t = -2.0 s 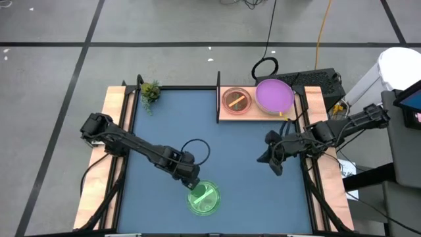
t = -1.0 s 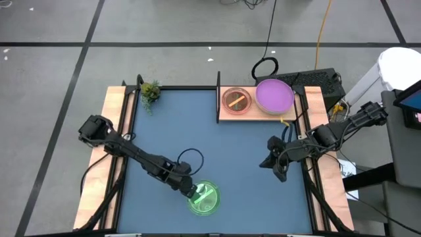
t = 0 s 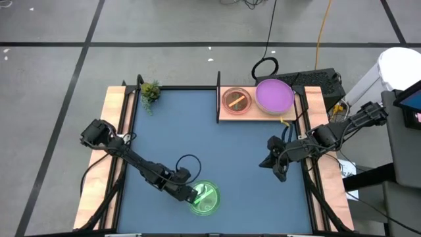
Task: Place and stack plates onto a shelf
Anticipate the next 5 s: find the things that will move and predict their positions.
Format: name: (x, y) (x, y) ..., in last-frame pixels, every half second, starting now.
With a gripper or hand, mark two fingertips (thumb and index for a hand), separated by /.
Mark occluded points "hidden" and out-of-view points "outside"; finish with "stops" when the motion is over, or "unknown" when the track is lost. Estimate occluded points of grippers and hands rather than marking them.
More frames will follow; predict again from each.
translucent green plate: (203, 197) (207, 201) (216, 202) (231, 185) (241, 144) (243, 105) (242, 85) (243, 85) (244, 86) (242, 93) (243, 95)
robot's left gripper: (188, 193)/(192, 195) (193, 194)/(193, 194) (201, 195)/(201, 195) (215, 178)/(215, 178) (226, 134)/(227, 134) (227, 96)/(227, 96) (222, 70)/(222, 70) (224, 63)/(224, 63) (232, 75)/(232, 76) (229, 84)/(230, 84) (229, 89)/(229, 89)
robot's right gripper: (259, 166)/(259, 166) (259, 166)/(259, 166) (259, 166)/(259, 166) (259, 160)/(259, 160) (262, 153)/(262, 153) (260, 148)/(260, 148) (256, 148)/(256, 148) (253, 150)/(253, 150) (252, 149)/(252, 149) (252, 149)/(252, 149) (257, 122)/(257, 122)

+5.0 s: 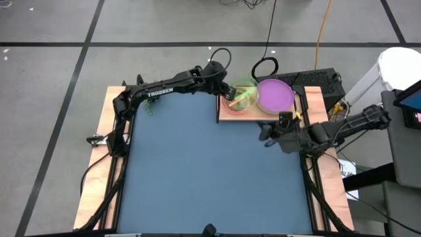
robot's left gripper: (229, 89)/(229, 89) (232, 93)/(232, 93) (231, 96)/(231, 96) (230, 94)/(230, 94) (230, 95)/(230, 95) (232, 98)/(232, 98) (232, 96)/(238, 97) (220, 70)/(227, 73) (215, 71)/(222, 75) stops
robot's right gripper: (257, 122)/(257, 122) (264, 104)/(269, 106) (256, 102)/(260, 104) (259, 105)/(260, 106) (260, 104)/(261, 105) (261, 104)/(261, 104) (262, 104)/(262, 104) (260, 107)/(260, 107) (251, 108)/(251, 108) (247, 109)/(247, 109) (247, 110)/(247, 110)

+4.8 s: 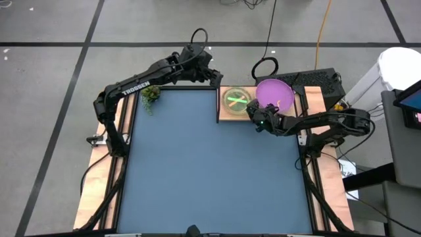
robot's left gripper: (215, 73)/(223, 77) (217, 77)/(224, 81) (219, 79)/(226, 84) (221, 85)/(227, 91) (229, 99)/(232, 105) (230, 109)/(230, 111) (234, 128)/(234, 130) (206, 136)/(207, 138) (192, 139)/(192, 141) (180, 139)/(180, 140) (174, 138)/(174, 140)
robot's right gripper: (246, 109)/(246, 109) (248, 108)/(248, 109) (248, 106)/(248, 108) (248, 104)/(248, 106) (250, 106)/(252, 107) (252, 121)/(252, 121) (255, 117)/(255, 117) (256, 124)/(256, 124) (257, 130)/(257, 130) (257, 137)/(257, 137) (259, 137)/(259, 137)

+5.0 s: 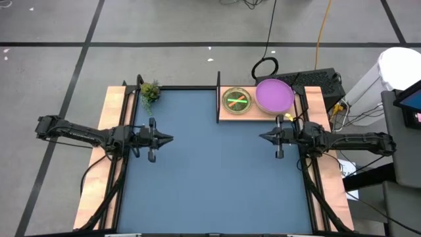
robot's left gripper: (174, 138)/(174, 140) (171, 138)/(171, 140) (169, 138)/(169, 140) (168, 138)/(168, 139) (168, 138)/(168, 140) (165, 144)/(165, 144) stops
robot's right gripper: (259, 137)/(259, 137) (261, 137)/(261, 137) (263, 139)/(263, 139) (264, 146)/(264, 146) (263, 145)/(263, 145) (266, 140)/(266, 140) stops

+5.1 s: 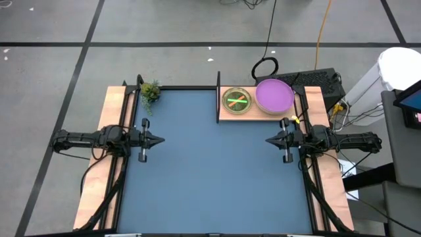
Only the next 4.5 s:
human hand: outside outside outside outside outside (409, 226)/(388, 209) (412, 225)/(392, 206) (415, 224)/(396, 203) stops

